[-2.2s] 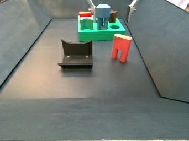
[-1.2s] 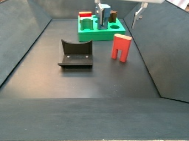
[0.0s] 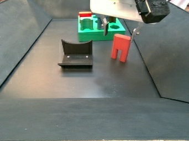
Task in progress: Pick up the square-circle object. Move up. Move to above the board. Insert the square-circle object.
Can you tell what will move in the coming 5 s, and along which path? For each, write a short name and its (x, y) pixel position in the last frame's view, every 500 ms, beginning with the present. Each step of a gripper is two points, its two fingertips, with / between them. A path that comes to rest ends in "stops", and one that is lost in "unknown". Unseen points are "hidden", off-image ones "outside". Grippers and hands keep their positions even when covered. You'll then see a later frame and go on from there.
red two-legged square-circle peg: (121, 48) (121, 48) (121, 48) (121, 48) (123, 48) (123, 47) (123, 46) (124, 37) (126, 27) (127, 12) (129, 2)
gripper: (107, 35)/(129, 41) (107, 39)/(128, 45) (108, 43)/(128, 49) (111, 43)/(130, 50) (114, 44)/(133, 51) (117, 45)/(126, 48) (118, 43)/(127, 47) (118, 37)/(127, 40) (120, 25)/(129, 28) (122, 7)/(132, 10) outside

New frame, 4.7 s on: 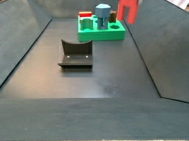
red two-legged square-circle peg: (128, 5) (130, 0) hidden hidden hidden hidden hidden hidden hidden (108, 0) (109, 0)
gripper: (123, 0)/(133, 2) outside outside outside outside outside outside outside outside outside outside

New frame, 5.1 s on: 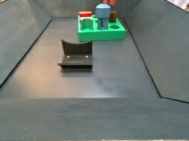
red two-legged square-circle peg: (110, 0) (110, 0) (109, 2) (109, 5) (109, 7) (109, 7) (109, 7) (109, 7) (110, 7) (110, 8) (110, 11)
gripper: outside outside outside (104, 2)/(111, 1) (105, 5)/(111, 4) (105, 5)/(111, 5) (105, 5)/(112, 5) (105, 5)/(112, 5) (106, 5)/(112, 5) (106, 7)/(113, 6) (106, 11)/(112, 11)

